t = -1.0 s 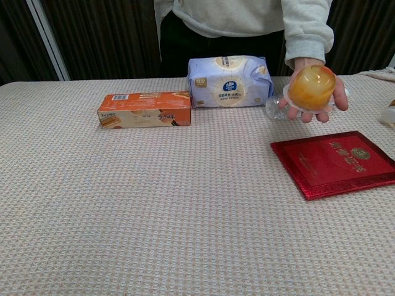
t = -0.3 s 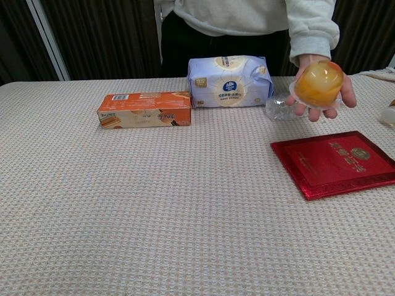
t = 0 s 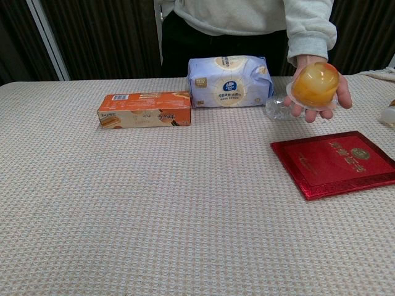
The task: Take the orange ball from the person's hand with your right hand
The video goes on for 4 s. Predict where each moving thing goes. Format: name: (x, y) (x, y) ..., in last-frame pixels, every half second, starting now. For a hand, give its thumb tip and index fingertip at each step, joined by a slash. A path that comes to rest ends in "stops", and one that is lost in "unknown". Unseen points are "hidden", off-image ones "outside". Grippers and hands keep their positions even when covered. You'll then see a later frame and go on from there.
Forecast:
orange ball-shaped jelly cup: (314, 86) (310, 84) (307, 88) (308, 86) (308, 86) (315, 90) (323, 92) (381, 147) (389, 183)
human hand: (347, 106)/(328, 117) (345, 105)/(323, 116) (341, 108)/(321, 120) (343, 107)/(323, 120) (346, 106)/(323, 120) (357, 105)/(326, 129) (357, 105)/(323, 131) (354, 106)/(320, 131) (354, 107)/(320, 131)
five-fingered robot hand: outside outside (374, 94)/(351, 38) (306, 79)/(292, 45) (297, 97)/(284, 75) (293, 91)/(292, 78) (301, 93)/(299, 79) (373, 148)/(369, 133) (393, 184)/(369, 148)

